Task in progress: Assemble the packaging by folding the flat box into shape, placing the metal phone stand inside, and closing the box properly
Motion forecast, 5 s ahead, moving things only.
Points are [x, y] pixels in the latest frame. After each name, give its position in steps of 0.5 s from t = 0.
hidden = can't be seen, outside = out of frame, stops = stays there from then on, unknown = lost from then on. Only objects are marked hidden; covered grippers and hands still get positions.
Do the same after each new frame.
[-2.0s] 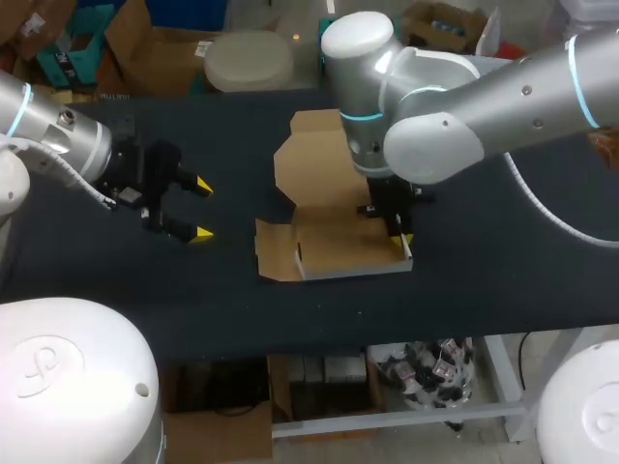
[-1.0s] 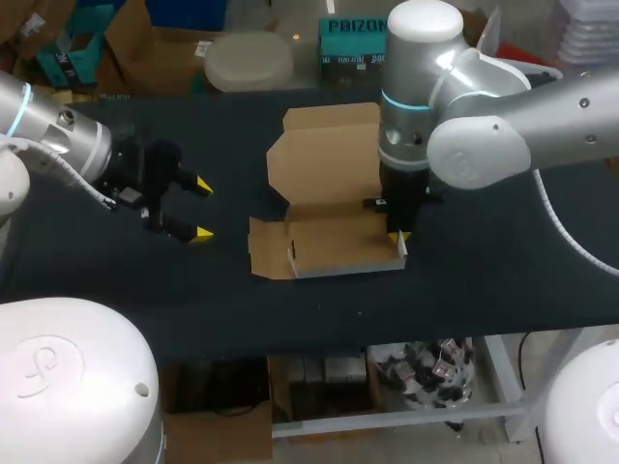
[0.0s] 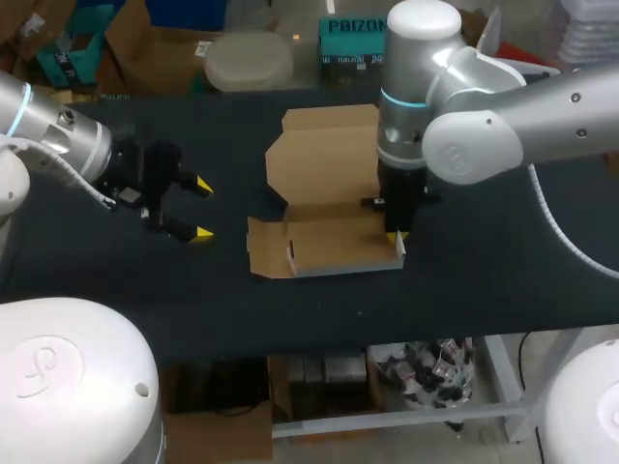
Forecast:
robot's left gripper: [203, 210] [206, 206] [200, 216] [197, 215] [207, 221] [228, 231] [239, 239] [248, 241] [258, 232] [275, 223] [282, 223]

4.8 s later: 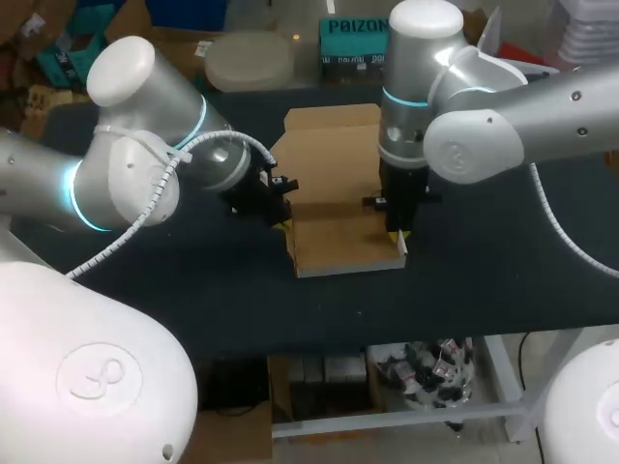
robot's left gripper: [284, 222] [263, 221] [215, 226] [214, 240] [226, 244] [240, 246] [253, 241] [262, 238] [269, 234] [279, 231] [284, 229]

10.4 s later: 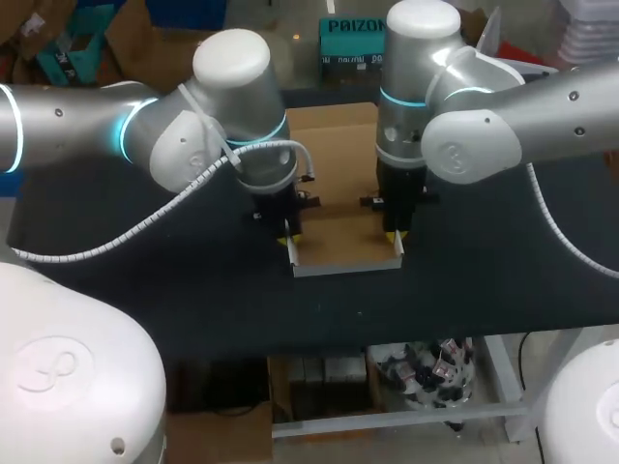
cardboard box: [337, 189] [334, 188] [333, 188] [331, 189] [329, 191] [327, 192] [324, 193] [318, 193] stops
robot's left gripper: [287, 237] [286, 237] [286, 238] [286, 238] [285, 238] [281, 240] [277, 240] [270, 240] [264, 239] [263, 238] [269, 237]
robot's right gripper: [399, 236] [396, 231] [399, 221] [420, 214] [427, 213] [451, 221] [465, 227] [465, 230] [479, 238] stops

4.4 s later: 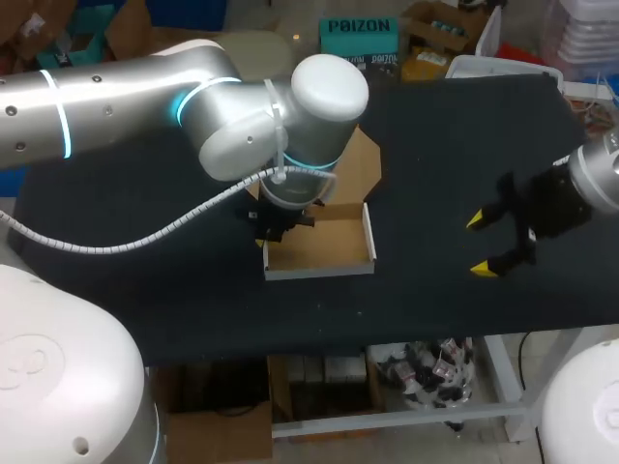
robot's left gripper: [263, 238] [269, 237] [267, 238] [274, 232] [266, 237] [246, 247] [220, 253] [198, 252] [186, 249] [183, 245] [185, 240]
robot's right gripper: [478, 245] [482, 241] [482, 241] [482, 241] [482, 241] [482, 241] [496, 234] [521, 226] [544, 224] [555, 225] [556, 228]

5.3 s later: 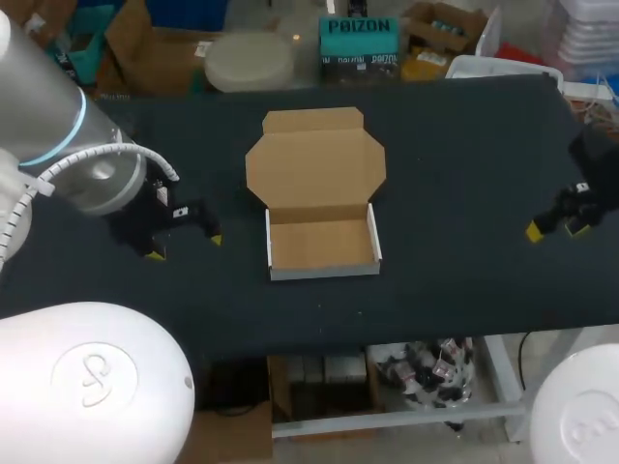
robot's left gripper: [185, 242] [186, 240] [177, 239] [166, 228] [154, 218] [140, 205] [143, 203] [140, 201] [130, 197] [125, 191] [121, 181]

